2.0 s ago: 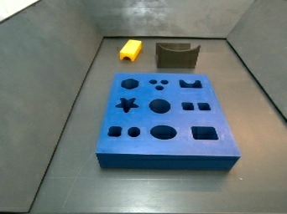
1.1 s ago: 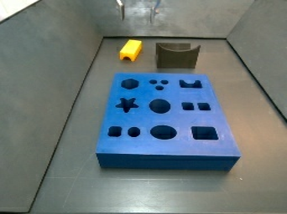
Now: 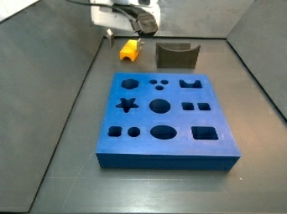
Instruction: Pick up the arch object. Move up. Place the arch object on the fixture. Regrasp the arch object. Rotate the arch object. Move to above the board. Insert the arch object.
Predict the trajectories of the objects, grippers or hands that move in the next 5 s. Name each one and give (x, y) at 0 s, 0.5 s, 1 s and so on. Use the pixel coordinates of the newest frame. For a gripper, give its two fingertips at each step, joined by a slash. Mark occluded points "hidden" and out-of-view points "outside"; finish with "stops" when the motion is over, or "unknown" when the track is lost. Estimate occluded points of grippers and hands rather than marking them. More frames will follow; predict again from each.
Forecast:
yellow arch block: (131, 50) (131, 50) (129, 50) (128, 49) (127, 47) (127, 38) (127, 29) (127, 17) (125, 3) (125, 1) (135, 5)
gripper: (138, 52)/(115, 48) (137, 59)/(114, 55) (131, 57)/(120, 56) (129, 58)/(119, 56) (130, 57)/(120, 55) (131, 47)/(120, 45) (131, 38)/(120, 36) (131, 25)/(119, 23) (130, 10)/(118, 9) (134, 6)/(120, 5) (144, 14)/(130, 14)

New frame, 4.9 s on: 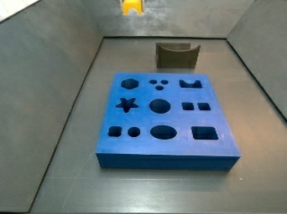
yellow arch block: (132, 4) (143, 8) (155, 7) (163, 2) (168, 4) (173, 6) (178, 7) (176, 17) (175, 34) (176, 44) (176, 48)
gripper: (142, 12)/(129, 13) (152, 17)/(138, 18) (162, 17)/(149, 18) (172, 6)/(158, 7) (176, 5)/(162, 6) (183, 5)/(169, 6) (188, 5)/(173, 6) (186, 15)/(172, 16) (183, 35)/(171, 35) (184, 45)/(172, 45) (194, 41)/(167, 40)

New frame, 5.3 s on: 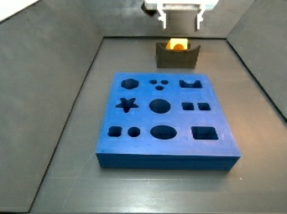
gripper: (197, 30)/(168, 30) (200, 13)/(170, 12) (207, 1)/outside (206, 2)/outside (204, 2)/outside outside outside outside (195, 9)/(165, 8) (192, 27)/(164, 26) (190, 39)/(164, 39)

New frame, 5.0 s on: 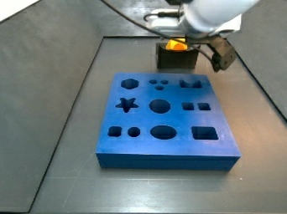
yellow arch block: (177, 49) (174, 46) (169, 38) (159, 19) (145, 5) (132, 0) hidden hidden (122, 2) (118, 3) (115, 4)
gripper: (190, 39)/(164, 39) (189, 48)/(164, 48) (177, 39)/(165, 39) (166, 21)/(154, 21) (152, 2)/(139, 1) outside outside outside outside outside outside

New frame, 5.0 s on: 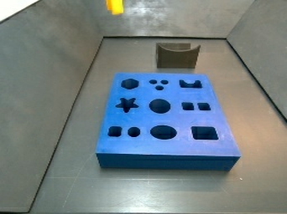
yellow arch block: (115, 4) (114, 4) (114, 4) (114, 4) (115, 4) (115, 4) (115, 4) (114, 10) (115, 18) (116, 30) (117, 40)
gripper: outside outside outside outside outside outside outside outside (109, 13)/(122, 13) (110, 27)/(123, 26) (112, 38)/(124, 37)

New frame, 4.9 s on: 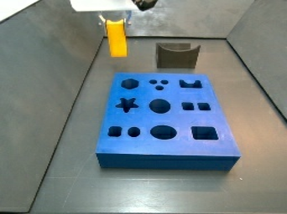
yellow arch block: (117, 38) (117, 47) stops
gripper: (111, 36)/(124, 36) (105, 36)/(132, 35) (102, 23)/(132, 21) (102, 25)/(130, 19) (104, 26)/(128, 18) (108, 27)/(124, 17) (113, 28)/(120, 16) (118, 27)/(115, 17) (124, 26)/(110, 18) (128, 25)/(106, 19) (130, 23)/(103, 21)

